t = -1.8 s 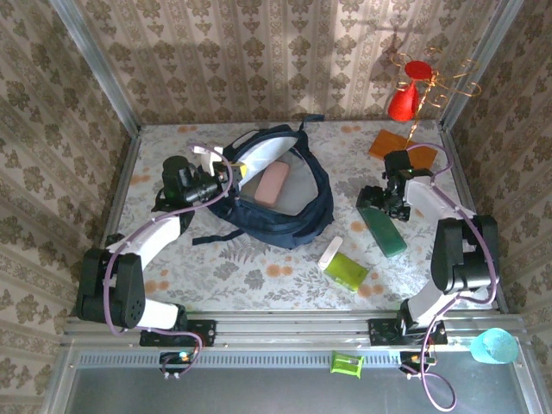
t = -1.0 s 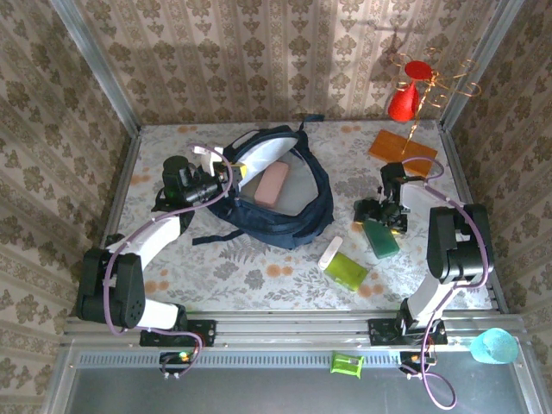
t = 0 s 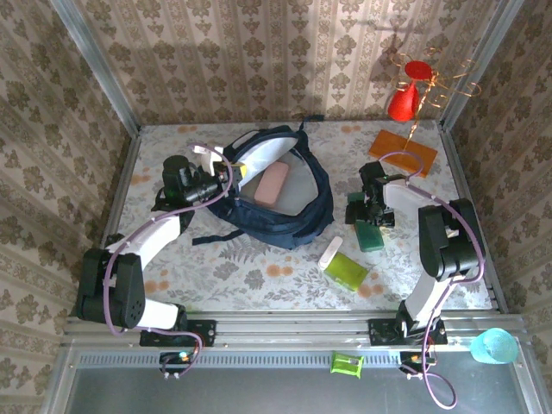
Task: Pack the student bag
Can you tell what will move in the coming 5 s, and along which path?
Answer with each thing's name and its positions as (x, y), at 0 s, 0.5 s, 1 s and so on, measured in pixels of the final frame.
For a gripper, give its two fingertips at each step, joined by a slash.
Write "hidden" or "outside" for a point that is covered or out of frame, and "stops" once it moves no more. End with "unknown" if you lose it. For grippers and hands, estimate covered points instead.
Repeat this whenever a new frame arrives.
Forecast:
dark green pencil case: (366, 222) (351, 202) (312, 185) (284, 183) (272, 178) (267, 176) (267, 177) (269, 179) hidden hidden hidden
left gripper: (245, 166)/(246, 171) (245, 166)/(246, 171) (245, 166)/(246, 171) (245, 167)/(247, 171) (248, 163)/(249, 168) (247, 163)/(249, 167) (249, 168)/(250, 171) (257, 174)/(258, 178) (271, 181)/(272, 185) (263, 191)/(263, 196) (237, 192)/(244, 220)
right gripper: (351, 224)/(383, 229) (336, 206)/(361, 210) (301, 185)/(321, 190) (273, 180)/(297, 196) (263, 168)/(285, 187) (260, 165)/(281, 183) (266, 175)/(281, 190) (294, 187)/(303, 201) (318, 179)/(324, 192) (334, 178)/(340, 191) (301, 194)/(305, 208)

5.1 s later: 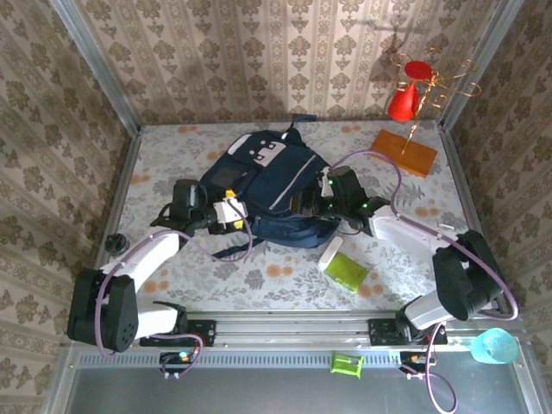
navy blue backpack: (275, 190) (280, 187) (285, 185) (288, 184) (290, 182) stops
left gripper: (231, 191)/(240, 225) (243, 193)/(250, 221) (255, 195)/(259, 216) (261, 196)/(265, 212) (266, 196)/(269, 208) (272, 197)/(273, 204) stops
right gripper: (292, 198)/(296, 212) (300, 190)/(304, 204) (308, 181)/(312, 195) (311, 180)/(315, 193) (313, 180)/(317, 194) (315, 181)/(319, 194) (302, 214)/(304, 227) (290, 216)/(291, 229) (280, 212)/(282, 226) (280, 212)/(281, 221) (280, 214)/(281, 219)

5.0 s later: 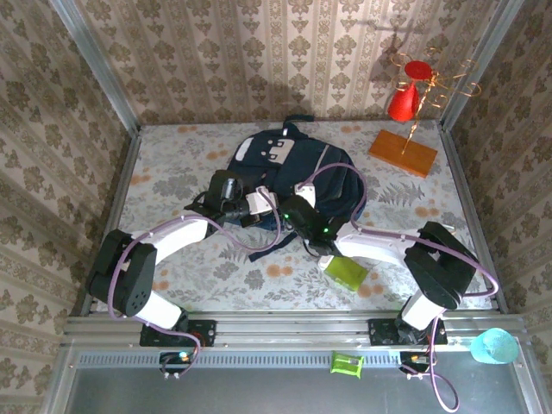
navy blue backpack: (294, 181) (294, 181) (294, 181) (294, 181) (294, 181) (288, 183) (282, 185) (282, 184) (278, 182) stops
left gripper: (273, 199)/(274, 204) (273, 199)/(274, 204) (273, 199)/(275, 204) (273, 199)/(275, 204) (274, 200)/(276, 205) (271, 200)/(273, 207) (282, 199)/(283, 225) (291, 202)/(292, 212) (277, 200)/(279, 207) (273, 199)/(275, 206) (271, 198)/(272, 205)
right gripper: (280, 214)/(281, 219) (284, 213)/(285, 219) (290, 211)/(291, 218) (291, 211)/(292, 218) (307, 211)/(308, 221) (311, 212)/(312, 223) (302, 215)/(303, 224) (304, 213)/(305, 223) (318, 209)/(317, 217) (313, 209)/(313, 218) (305, 211)/(305, 220)

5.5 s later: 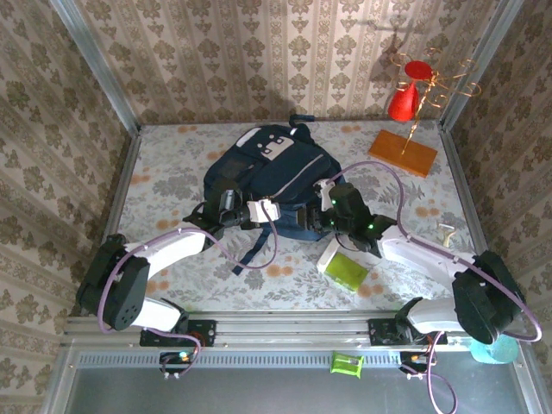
navy blue backpack: (275, 182) (273, 183) (272, 184) (271, 185) (270, 185) (269, 187) (267, 188) (264, 188) (264, 189) (263, 191) (261, 193)
left gripper: (268, 198)/(270, 204) (264, 197)/(266, 204) (260, 197)/(262, 204) (260, 191)/(270, 228) (291, 195)/(293, 222) (279, 197)/(281, 214) (267, 199)/(268, 206) (266, 195)/(273, 224) (277, 191)/(283, 220) (276, 193)/(279, 213) (264, 199)/(267, 210)
right gripper: (298, 212)/(298, 222) (307, 209)/(307, 219) (317, 206)/(317, 216) (303, 209)/(309, 229) (308, 212)/(311, 232) (315, 206)/(317, 223) (322, 199)/(323, 213) (314, 201)/(317, 216) (310, 203)/(315, 220) (310, 201)/(314, 216) (310, 195)/(312, 208)

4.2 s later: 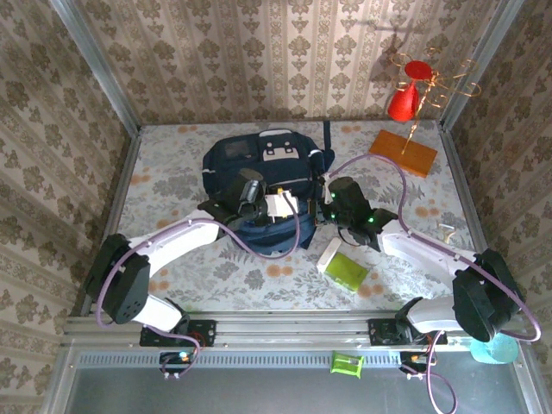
navy blue backpack: (264, 189) (262, 192) (260, 194) (260, 195) (258, 196) (257, 196) stops
left gripper: (284, 190)/(287, 214) (272, 195)/(274, 212) (259, 201)/(261, 209) (254, 202)/(255, 209) (246, 205)/(248, 211) (242, 205)/(244, 211) (239, 203)/(240, 209) stops
right gripper: (310, 204)/(315, 222) (310, 198)/(313, 213) (310, 193)/(312, 204) (313, 186)/(314, 196) (310, 171)/(311, 181) (293, 167)/(294, 180) (286, 175)/(289, 189) (291, 195)/(298, 206) (293, 197)/(303, 210) (294, 195)/(303, 208) (296, 189)/(303, 201)

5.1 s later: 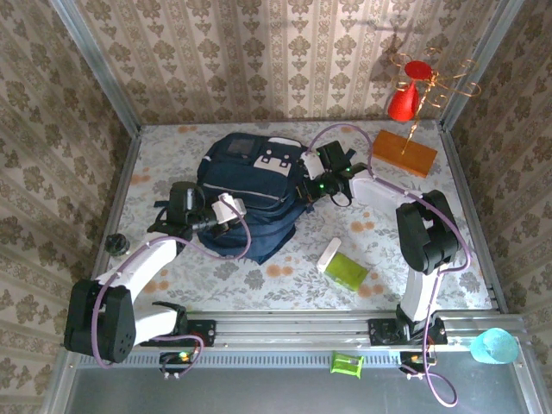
navy blue backpack: (253, 194) (259, 195) (262, 194) (259, 189) (255, 184) (254, 182) (258, 184) (263, 186) stops
left gripper: (235, 201)/(237, 207) (238, 201)/(239, 207) (237, 199)/(239, 205) (233, 195)/(235, 201) (229, 191)/(231, 198) (218, 182)/(227, 189) (219, 171)/(228, 181) (219, 160)/(226, 172) (236, 186)/(242, 197) (255, 210)/(260, 221) (259, 208)/(262, 218)
right gripper: (297, 188)/(303, 200) (304, 196)/(308, 207) (311, 202)/(314, 213) (317, 204)/(319, 216) (323, 207)/(324, 219) (310, 163)/(312, 176) (316, 173)/(317, 185) (317, 195)/(319, 208) (287, 188)/(289, 201) (266, 182)/(269, 195) (270, 180)/(273, 192)

